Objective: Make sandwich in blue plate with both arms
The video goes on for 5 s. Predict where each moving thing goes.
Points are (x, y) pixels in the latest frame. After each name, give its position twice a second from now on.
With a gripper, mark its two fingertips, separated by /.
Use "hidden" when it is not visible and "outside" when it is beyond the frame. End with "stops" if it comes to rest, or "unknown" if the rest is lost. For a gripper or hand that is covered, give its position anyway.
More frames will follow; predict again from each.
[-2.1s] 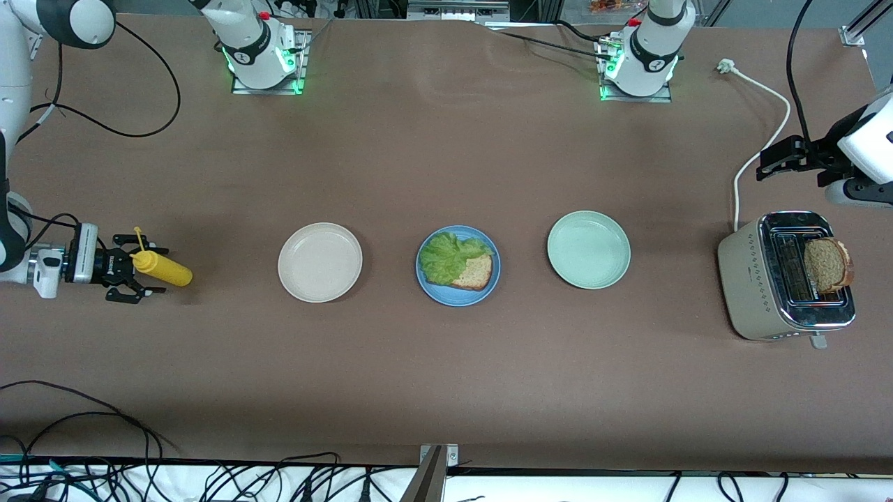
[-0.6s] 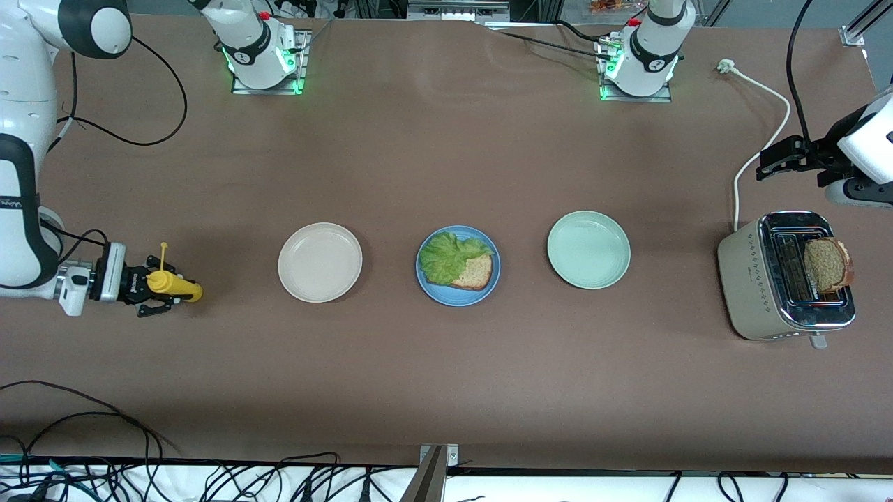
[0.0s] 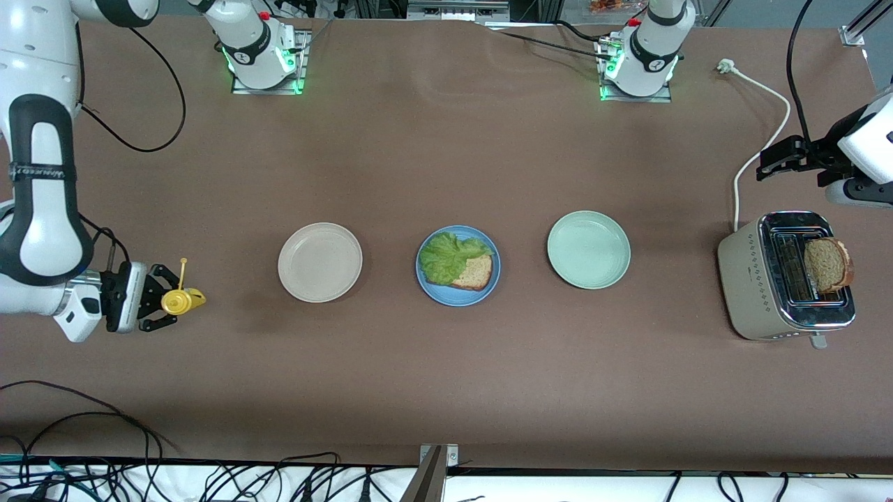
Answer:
yellow mustard bottle: (181, 300) (227, 301) (282, 286) (328, 253) (362, 237) (379, 243) (381, 247) (379, 251) (358, 260) (332, 264) (297, 266)
robot's right gripper: (196, 305)/(197, 298) (229, 298)/(232, 292) (263, 282)/(267, 276) (325, 254)/(330, 249) (352, 247)/(355, 241) (372, 243)/(374, 238) (366, 252)/(366, 248) (360, 259)/(360, 255) (342, 266)/(344, 261) (303, 271)/(306, 265) (277, 267)/(280, 260)

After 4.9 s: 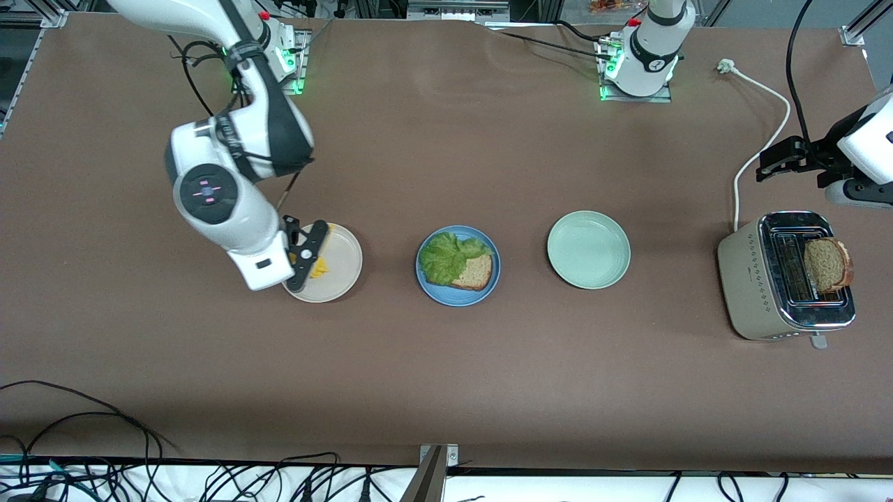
yellow mustard bottle: (313, 265) (250, 261) (206, 255) (201, 258) (211, 268) (216, 273) stops
robot's left gripper: (760, 175)/(817, 181) (761, 177)/(818, 183) (761, 178)/(818, 184) (761, 179)/(818, 184) (756, 179)/(812, 185) (754, 178)/(811, 185) (751, 178)/(807, 185) (750, 178)/(807, 186) (756, 180)/(813, 187) (768, 189)/(825, 193) (797, 216)/(852, 216)
robot's right gripper: (285, 266)/(288, 259) (249, 265)/(250, 258) (203, 256)/(203, 249) (213, 262)/(213, 255) (230, 272)/(230, 265) (240, 279)/(239, 273) (241, 283)/(240, 277) (237, 286)/(237, 281) (233, 298)/(232, 272) (220, 307)/(220, 271) (198, 307)/(197, 271)

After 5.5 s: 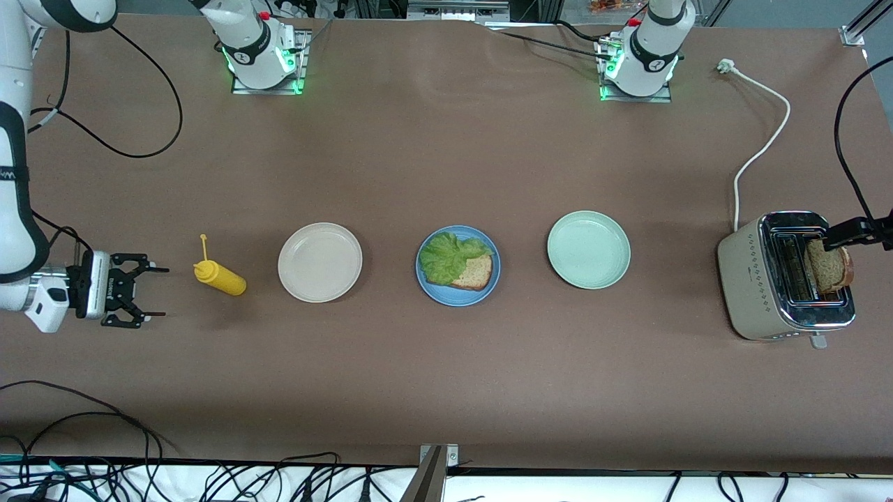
slice of brown bread: (826, 265) (826, 265) (826, 265) (827, 266) (831, 268) (834, 270) (837, 270) (819, 266) (757, 260) (658, 262) (569, 262)
robot's left gripper: (827, 245)/(883, 244) (837, 256)/(889, 255) (828, 259)/(879, 259) (826, 262)/(866, 262) (837, 264)/(844, 264) (851, 269)/(857, 269) (859, 269)/(864, 269) (843, 256)/(848, 256) (795, 250)/(799, 251) (675, 249)/(679, 250) (582, 258)/(586, 258)
robot's right gripper: (164, 312)/(167, 273) (141, 310)/(155, 267) (135, 287)/(164, 250) (125, 258)/(161, 226) (111, 230)/(154, 206) (117, 181)/(167, 166) (69, 170)/(123, 168) (93, 181)/(150, 180) (83, 183)/(141, 181) (79, 179)/(135, 177) (69, 180)/(124, 178)

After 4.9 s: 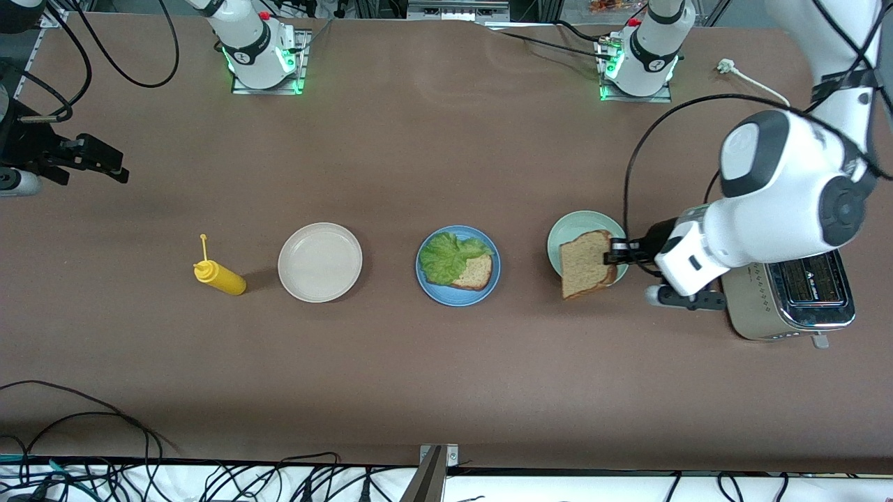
slice of brown bread: (587, 264) (524, 258) (470, 252) (455, 242) (454, 241) (461, 245) (468, 249) stops
robot's left gripper: (605, 258)/(609, 258) (530, 256)/(534, 256) (479, 250)/(482, 250) (460, 236)/(463, 236) (470, 242)/(473, 242) (465, 244)/(482, 248) (477, 261)/(512, 268) (523, 250)/(565, 261) (617, 225)/(666, 229) (693, 199)/(747, 204) (730, 157)/(788, 165)
robot's right gripper: (68, 180)/(123, 178) (60, 185)/(115, 182) (61, 189)/(116, 185) (65, 192)/(120, 188) (66, 192)/(120, 188) (67, 193)/(121, 189) (67, 193)/(121, 189) (67, 194)/(121, 190) (65, 194)/(119, 190) (34, 183)/(90, 184) (34, 182)/(90, 183)

